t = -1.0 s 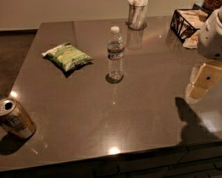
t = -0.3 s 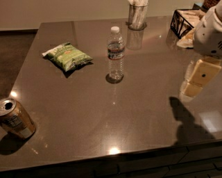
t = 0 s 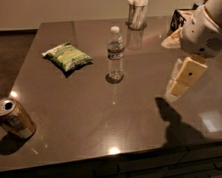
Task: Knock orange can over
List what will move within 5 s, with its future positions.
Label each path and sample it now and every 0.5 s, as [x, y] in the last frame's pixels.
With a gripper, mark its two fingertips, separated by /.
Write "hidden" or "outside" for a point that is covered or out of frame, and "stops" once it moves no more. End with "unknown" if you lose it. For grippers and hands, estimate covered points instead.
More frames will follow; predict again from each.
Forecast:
orange soda can: [16, 119] [16, 119] [16, 119] [16, 119] [16, 119] [16, 119] [16, 119] [16, 119] [16, 119] [15, 118] [20, 110]
robot gripper: [169, 99]/[162, 44] [134, 107]/[131, 46] [112, 110]/[114, 47] [96, 111]/[103, 48] [77, 112]/[89, 54] [59, 115]/[74, 61] [42, 125]/[56, 71] [26, 135]/[38, 80] [11, 143]/[23, 88] [1, 135]/[11, 104] [6, 123]/[15, 103]

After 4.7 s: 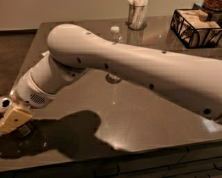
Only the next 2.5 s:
orange soda can: [14, 116] [22, 107] [42, 98] [65, 93] [82, 93] [86, 98]
robot gripper: [1, 132]/[9, 108] [9, 119]/[18, 100] [29, 109]/[38, 92] [53, 103]/[61, 87] [71, 104]/[78, 87] [76, 109]/[82, 92]

